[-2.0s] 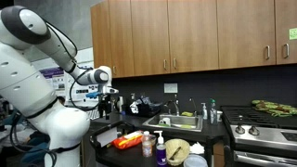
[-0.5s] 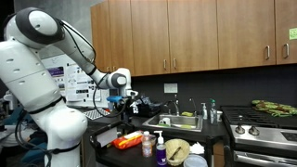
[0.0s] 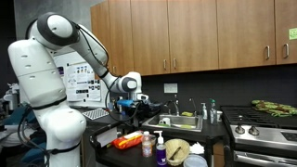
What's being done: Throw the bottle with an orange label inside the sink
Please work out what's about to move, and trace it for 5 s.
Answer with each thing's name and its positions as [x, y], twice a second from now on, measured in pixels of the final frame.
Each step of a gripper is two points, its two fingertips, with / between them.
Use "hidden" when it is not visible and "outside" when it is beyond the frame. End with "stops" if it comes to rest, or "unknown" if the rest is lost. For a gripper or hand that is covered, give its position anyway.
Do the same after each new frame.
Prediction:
clear bottle with orange label: [147, 145] [147, 145] [147, 145] [147, 145] [148, 145] [147, 144] [145, 142] [140, 137] [132, 133] [123, 129] [124, 123]
gripper: [140, 127]/[132, 124] [147, 130]/[139, 127] [152, 132]/[142, 129] [152, 136]/[142, 133] [150, 138]/[144, 136] [149, 137]/[145, 136] [146, 135]/[142, 134] [143, 128]/[138, 127] [137, 122]/[132, 122] [126, 119]/[121, 119] [127, 114]/[122, 114]

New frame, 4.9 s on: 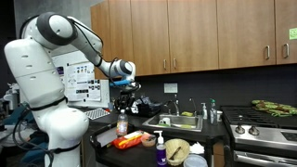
clear bottle with orange label: [122, 124] [134, 115] [131, 118] [122, 122] [126, 118] [138, 111] [146, 108] [145, 110] [139, 116] [134, 115] [139, 115]
gripper: [126, 114]/[121, 114] [135, 108]/[131, 108] [133, 111]/[129, 111] [124, 112]/[120, 112] [128, 110]/[124, 109] [140, 104]/[136, 104] [146, 101]/[142, 102] [146, 104]/[142, 104] [141, 109]/[136, 109] [136, 107]/[132, 107] [141, 109]/[137, 108]

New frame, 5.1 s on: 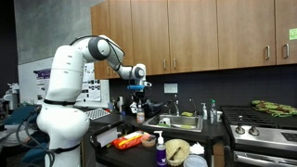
clear bottle with orange label: [140, 115] [145, 112] [137, 113] [136, 112] [141, 109] [146, 106] [151, 114] [155, 125] stops
gripper: [142, 108]/[138, 108] [146, 105]/[142, 105] [140, 108]/[136, 108] [134, 105]/[130, 105] [143, 100]/[139, 100] [146, 79]/[140, 81] [148, 80]/[141, 81] [146, 89]/[139, 89] [141, 91]/[134, 92] [136, 96]/[129, 97] [137, 101]/[129, 101]

